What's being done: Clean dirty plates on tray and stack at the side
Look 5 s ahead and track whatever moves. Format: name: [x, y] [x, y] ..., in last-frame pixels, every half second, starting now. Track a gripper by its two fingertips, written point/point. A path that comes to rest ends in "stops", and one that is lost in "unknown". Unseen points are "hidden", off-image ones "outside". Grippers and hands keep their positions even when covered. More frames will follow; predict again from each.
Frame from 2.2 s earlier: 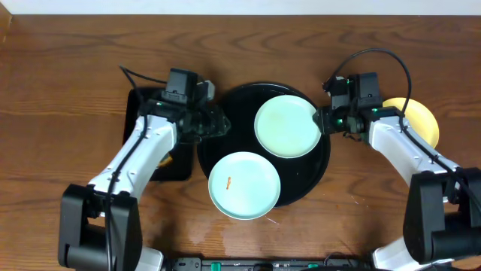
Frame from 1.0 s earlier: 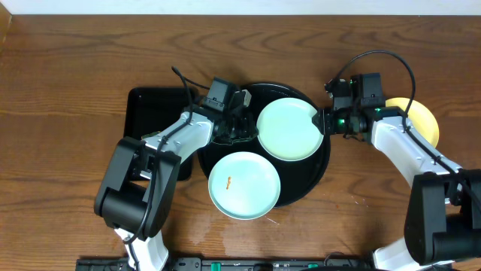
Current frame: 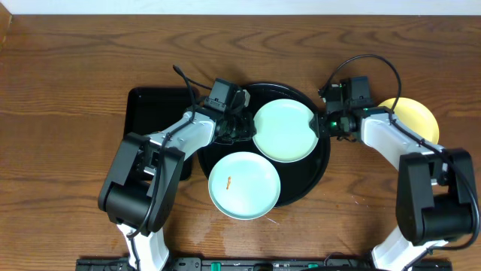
pale green plate: [286, 131] [283, 127] [280, 123] [281, 116] [282, 112] [281, 112] [282, 111] [283, 110] [302, 109] [368, 103] [402, 118]
robot's left gripper: [256, 132]/[258, 133] [254, 132]/[257, 133] [234, 109]/[251, 114] [230, 112]/[247, 118] stops
robot's right gripper: [310, 125]/[317, 125] [308, 125]/[308, 125] [315, 111]/[315, 111] [313, 103]/[313, 103] [306, 100]/[306, 100] [297, 101]/[297, 101] [300, 99]/[300, 99] [300, 99]/[300, 99] [327, 99]/[327, 99] [411, 109]/[411, 109] [432, 134]/[442, 148]

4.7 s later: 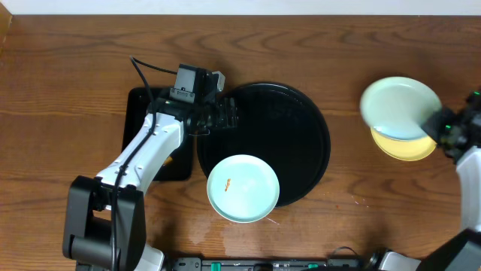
pale green plate: [401, 108] [404, 125] [405, 129] stops
pale blue plate: [243, 188] [243, 188] [248, 178] [255, 166] [262, 154] [264, 147] [266, 140] [268, 136] stops
robot's left gripper: [228, 113]/[246, 119] [228, 112]/[246, 118] [208, 110]/[229, 115] [188, 117]/[210, 122] [186, 117]/[209, 122] [179, 121]/[203, 126] [170, 133]/[194, 134] [164, 147]/[187, 146] [172, 154]/[174, 154] [164, 148]/[182, 147] [167, 148]/[168, 147]
robot's right gripper: [438, 127]/[438, 127] [423, 123]/[436, 139] [302, 138]/[317, 135] [276, 184]/[280, 181] [288, 134]/[288, 134] [287, 131]/[304, 123] [285, 135]/[289, 135] [299, 132]/[299, 132] stops

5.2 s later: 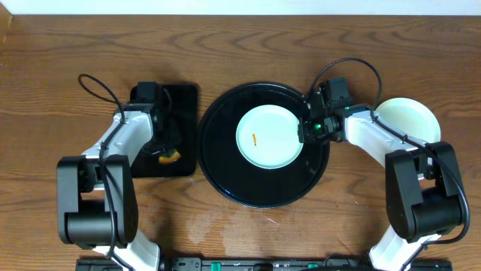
yellow and green sponge: [168, 148] [174, 148] [174, 148] [197, 126] [239, 113] [250, 124] [250, 124] hidden [170, 145] stops
robot's left gripper: [174, 146]/[175, 146] [174, 139]/[187, 139] [180, 152]/[181, 152] [191, 125]/[192, 125] [258, 123]/[259, 123] [263, 140]/[265, 140] [236, 130]/[237, 131] [192, 107]/[194, 108] [167, 139]/[170, 138] [160, 143]/[187, 143] [160, 143]/[187, 143]
robot's right gripper: [300, 133]/[300, 133] [300, 133]/[300, 133] [300, 133]/[300, 133] [300, 133]/[300, 133] [300, 134]/[300, 134] [300, 133]/[300, 133] [295, 135]/[295, 135] [296, 136]/[296, 136] [296, 135]/[296, 135] [299, 126]/[299, 126] [299, 119]/[299, 119]

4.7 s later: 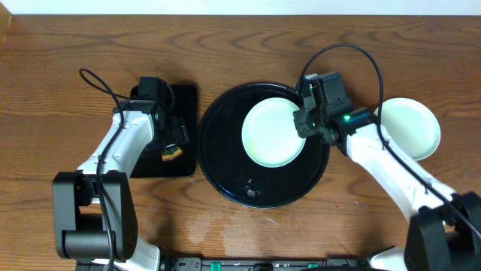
pale blue plate: [274, 132] [274, 141] [276, 142] [277, 142] [277, 140] [276, 138] [276, 136] [275, 138] [274, 138] [270, 142] [268, 144]
robot's right gripper: [301, 115]/[301, 115] [301, 121]/[301, 121] [291, 135]/[301, 132] [305, 131]/[311, 130] [303, 135]/[303, 135] [300, 114]/[300, 114] [306, 122]/[308, 121] [301, 130]/[305, 129] [303, 127]/[303, 127] [293, 117]/[293, 117] [294, 118]/[297, 117]

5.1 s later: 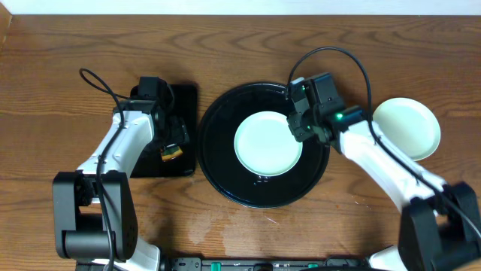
pale blue plate: [268, 144] [266, 145] [265, 146] [261, 148] [260, 145] [263, 130] [274, 131] [272, 133] [268, 136] [266, 139] [265, 139]
robot's right gripper: [292, 121]/[298, 118] [291, 133]/[291, 133] [297, 111]/[297, 111] [281, 129]/[291, 123] [283, 128]/[283, 128] [288, 109]/[288, 109] [290, 105]/[290, 105] [303, 118]/[317, 114] [292, 126]/[292, 126] [293, 107]/[293, 107] [283, 126]/[283, 126]

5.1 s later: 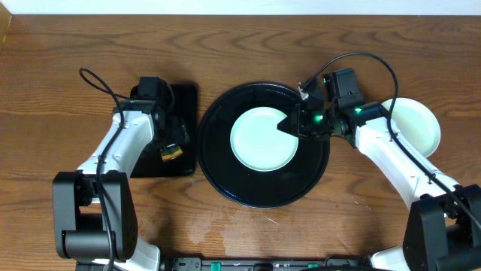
pale blue plate: [265, 139] [265, 139] [265, 139] [265, 139] [263, 140] [266, 134] [267, 126] [264, 123] [260, 121] [260, 118] [262, 109]
robot's right gripper: [278, 127]/[278, 127] [263, 122]/[263, 122] [261, 120]/[261, 120] [289, 116]/[302, 113] [286, 128]/[289, 127] [293, 121]/[293, 121] [296, 107]/[296, 107] [284, 105]/[284, 105] [273, 105]/[273, 105] [273, 99]/[273, 99] [274, 93]/[274, 93]

